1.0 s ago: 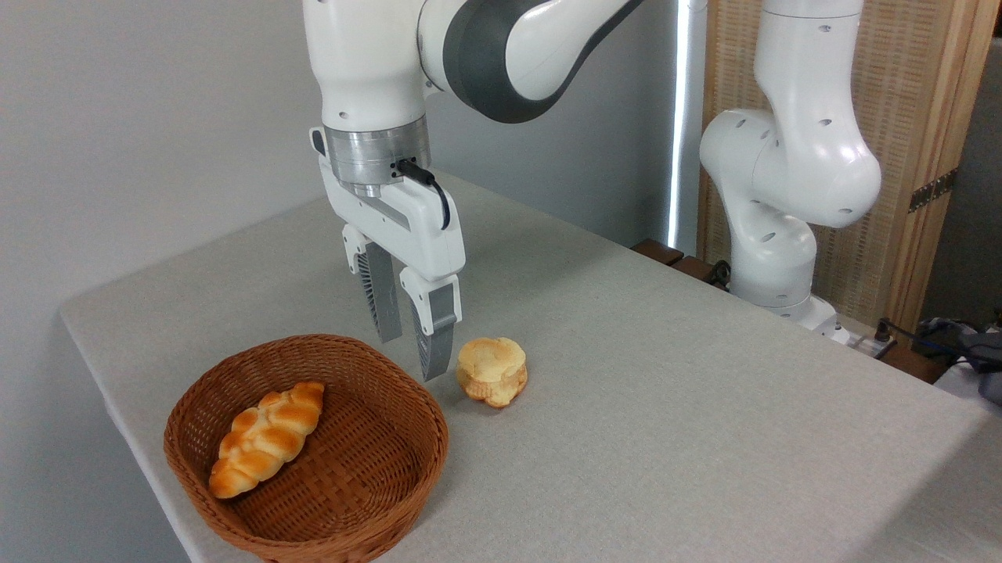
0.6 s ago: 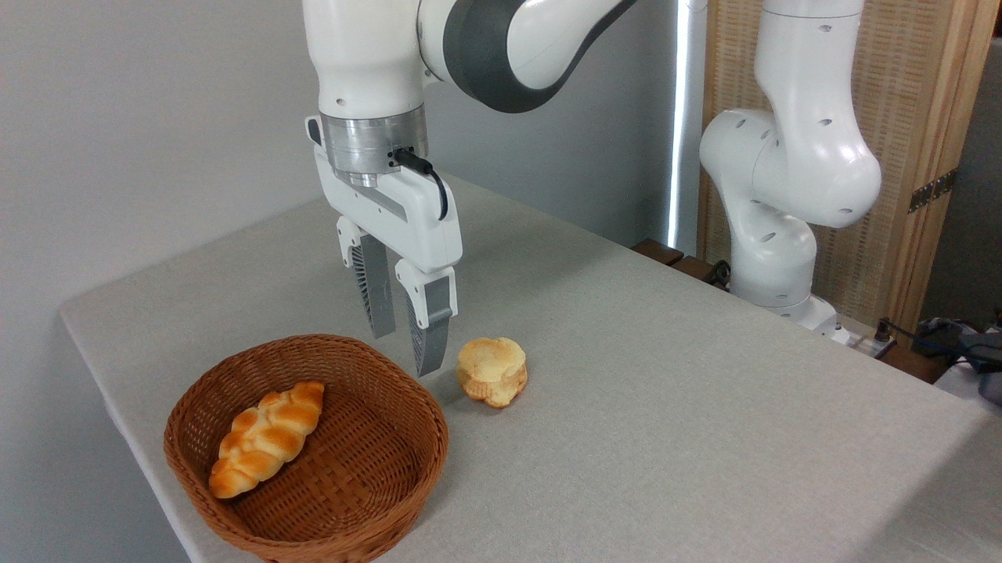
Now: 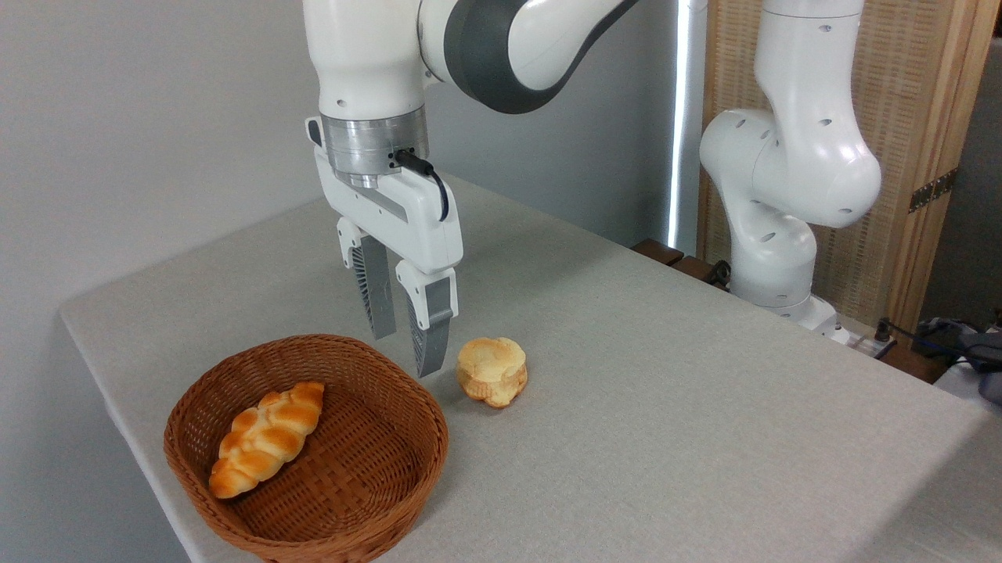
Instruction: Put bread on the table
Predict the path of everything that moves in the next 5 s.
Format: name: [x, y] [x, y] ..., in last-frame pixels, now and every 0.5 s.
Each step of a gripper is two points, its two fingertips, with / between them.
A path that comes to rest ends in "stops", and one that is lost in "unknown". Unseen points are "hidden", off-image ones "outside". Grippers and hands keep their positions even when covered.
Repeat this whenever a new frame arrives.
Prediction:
braided golden bread: [268, 439] [268, 439] [268, 439] [268, 439] [268, 439] [263, 438] [260, 438] [257, 422] [312, 371] [368, 320] [421, 290]
robot gripper: [382, 336]/[426, 374] [354, 338]/[407, 375] [266, 377]/[330, 418] [252, 397]/[316, 435] [238, 417]/[302, 453] [240, 421]/[293, 452] [243, 421]/[288, 447] [238, 399]/[290, 425] [296, 350]/[340, 374] [355, 301]/[391, 323] [407, 272]/[438, 294]

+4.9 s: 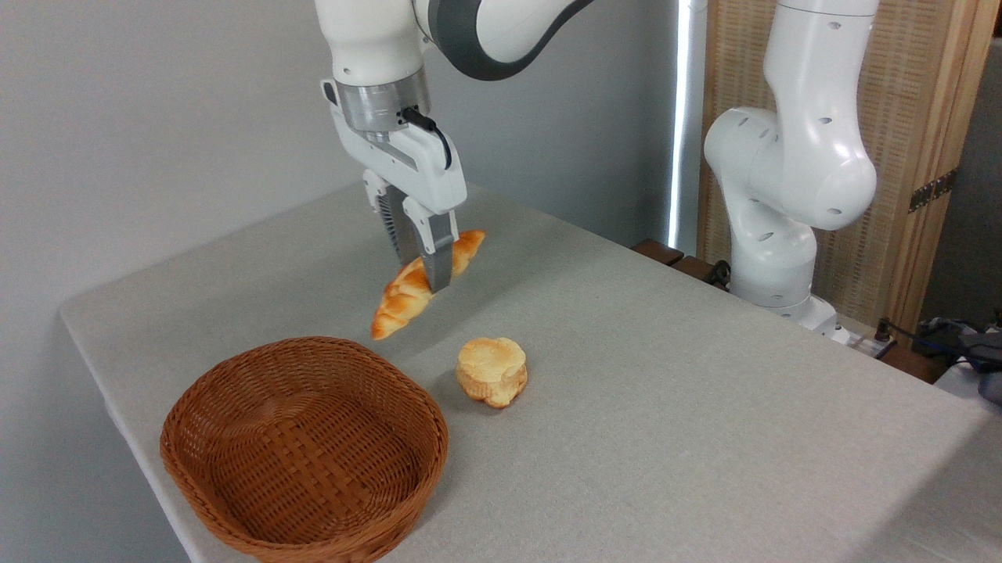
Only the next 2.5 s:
braided golden bread: [423, 286] [416, 304] [415, 315] [418, 322] [427, 334] [435, 346]
robot gripper: [409, 267]/[440, 289] [401, 290]/[431, 314] [398, 303]/[428, 327] [396, 308]/[427, 333] [380, 309]/[418, 339] [365, 310]/[409, 344]

